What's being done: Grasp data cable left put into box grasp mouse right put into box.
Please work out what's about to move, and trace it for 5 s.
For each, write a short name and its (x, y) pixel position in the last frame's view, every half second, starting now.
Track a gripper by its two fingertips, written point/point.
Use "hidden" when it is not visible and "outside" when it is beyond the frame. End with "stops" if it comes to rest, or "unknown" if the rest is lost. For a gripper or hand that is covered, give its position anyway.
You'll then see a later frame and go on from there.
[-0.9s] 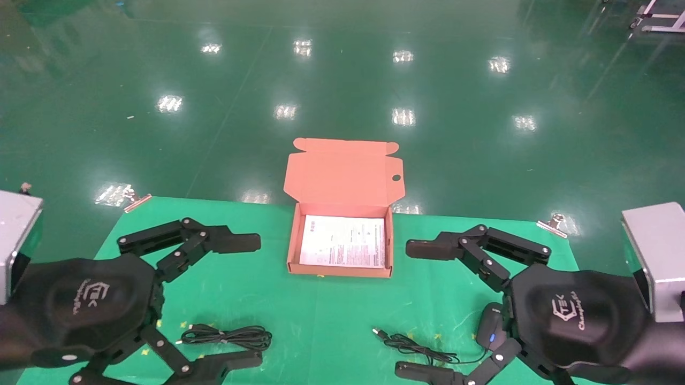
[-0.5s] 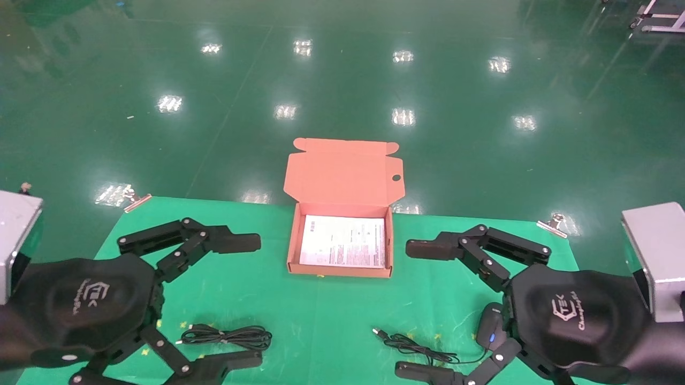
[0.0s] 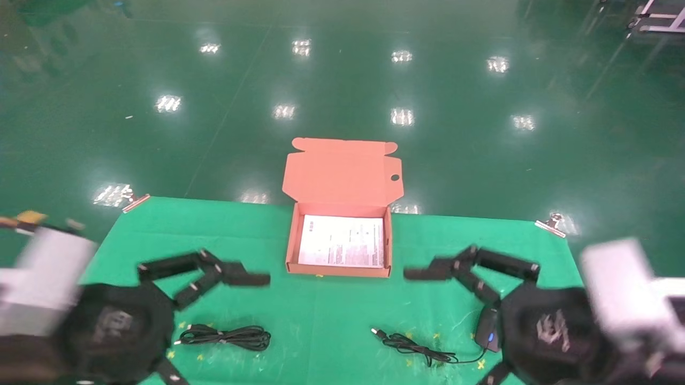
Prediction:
black coiled data cable: (225, 337) (225, 337) (225, 337) (225, 337) (225, 337) (225, 337) (225, 337) (225, 335) (226, 332) (230, 256) (234, 180)
black wired mouse: (492, 327) (492, 327) (492, 327) (492, 327) (492, 327) (492, 327) (492, 327) (492, 327) (492, 327) (444, 265) (395, 203)
robot's left gripper: (257, 384)/(263, 296) outside/(245, 329) (219, 375)/(230, 324) (223, 364)/(225, 320) (220, 361)/(220, 319) (212, 358)/(213, 318) (215, 355)/(216, 322) (219, 347)/(219, 331) (218, 334)/(218, 328) (221, 241)/(221, 236) (240, 154)/(240, 149)
robot's right gripper: outside/(411, 301) outside/(446, 343) (483, 384)/(456, 336) (453, 382)/(437, 335) (443, 378)/(431, 333) (444, 379)/(431, 335) (441, 375)/(431, 339) (437, 366)/(432, 348) (437, 346)/(436, 341) (440, 224)/(440, 222) (368, 103)/(369, 101)

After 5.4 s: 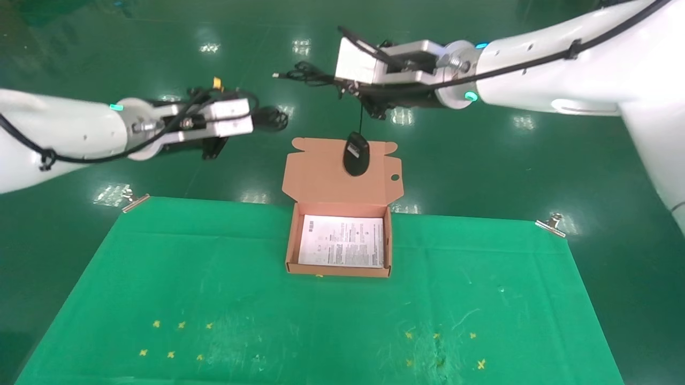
black coiled data cable: (238, 120) (177, 137) (153, 144) (169, 146) (205, 154) (281, 185) (325, 208) (344, 224) (343, 230) stops
black wired mouse: (356, 154) (351, 186) (331, 234) (328, 253) (335, 256) (342, 257) stops
robot's left gripper: (225, 134)/(225, 129) (167, 151)/(166, 146) (140, 156)/(139, 151) (141, 156)/(140, 151) (199, 164)/(198, 159) (279, 190)/(279, 186) (319, 215)/(319, 210) (332, 223)/(332, 218) (325, 201)/(325, 189) (299, 160)/(295, 132) (300, 209)/(285, 174)
robot's right gripper: (342, 87)/(343, 84) (330, 130)/(330, 128) (315, 189)/(316, 187) (338, 210)/(339, 208) (352, 201)/(354, 196) (411, 185)/(419, 166) (448, 197)/(463, 162) (452, 201)/(470, 160) (461, 179)/(480, 136) (485, 154)/(502, 106) (454, 216)/(471, 172)

